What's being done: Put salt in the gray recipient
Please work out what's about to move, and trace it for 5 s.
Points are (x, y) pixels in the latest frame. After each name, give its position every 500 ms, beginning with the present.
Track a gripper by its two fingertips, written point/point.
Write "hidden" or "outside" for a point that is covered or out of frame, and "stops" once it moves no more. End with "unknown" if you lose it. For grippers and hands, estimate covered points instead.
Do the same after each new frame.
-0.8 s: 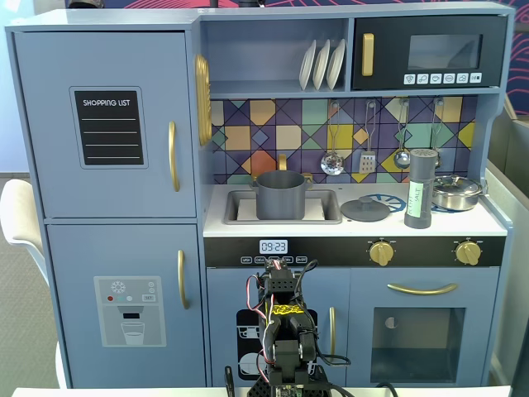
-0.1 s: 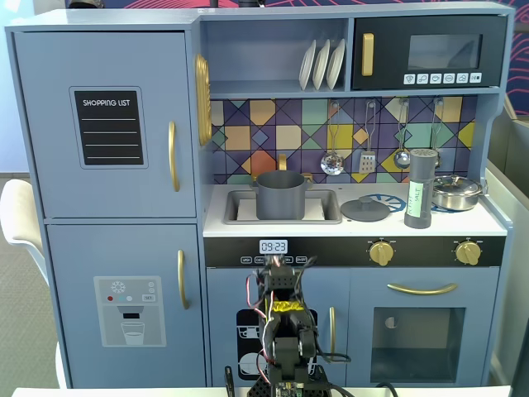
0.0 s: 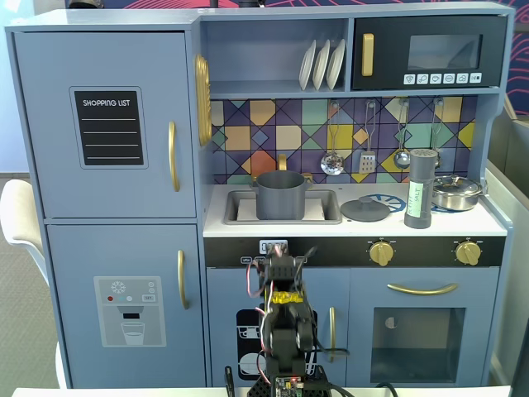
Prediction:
gray salt shaker with green label: (421, 189) (421, 189) (421, 189) (421, 189) (421, 189) (421, 189) (415, 179) (337, 141) (274, 131) (265, 136) (268, 141)
black robot gripper: (274, 263)/(282, 263) (347, 242)/(353, 242) (393, 200)/(407, 203) (407, 192)/(425, 194) (414, 191)/(435, 192) (419, 187)/(443, 187) (412, 175)/(435, 176) (338, 148)/(337, 131) (275, 144)/(281, 122) (263, 148)/(275, 127) (263, 152)/(278, 133)

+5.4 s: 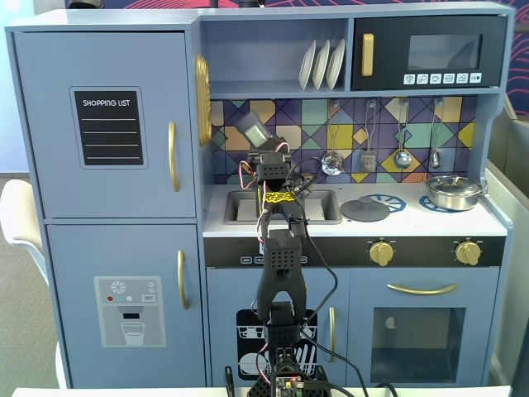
gray salt shaker with green label: (269, 145) (262, 134) (261, 128) (288, 127) (395, 142) (420, 170) (418, 178) (416, 187) stops
black robot gripper: (263, 155)/(280, 137) (255, 145)/(274, 129) (257, 140)/(272, 120) (284, 136)/(298, 119) (387, 138)/(410, 145) (415, 161)/(439, 162) (414, 171)/(437, 171) (413, 180)/(436, 179) (408, 192)/(425, 193) (402, 203)/(412, 207) (307, 237)/(314, 237)

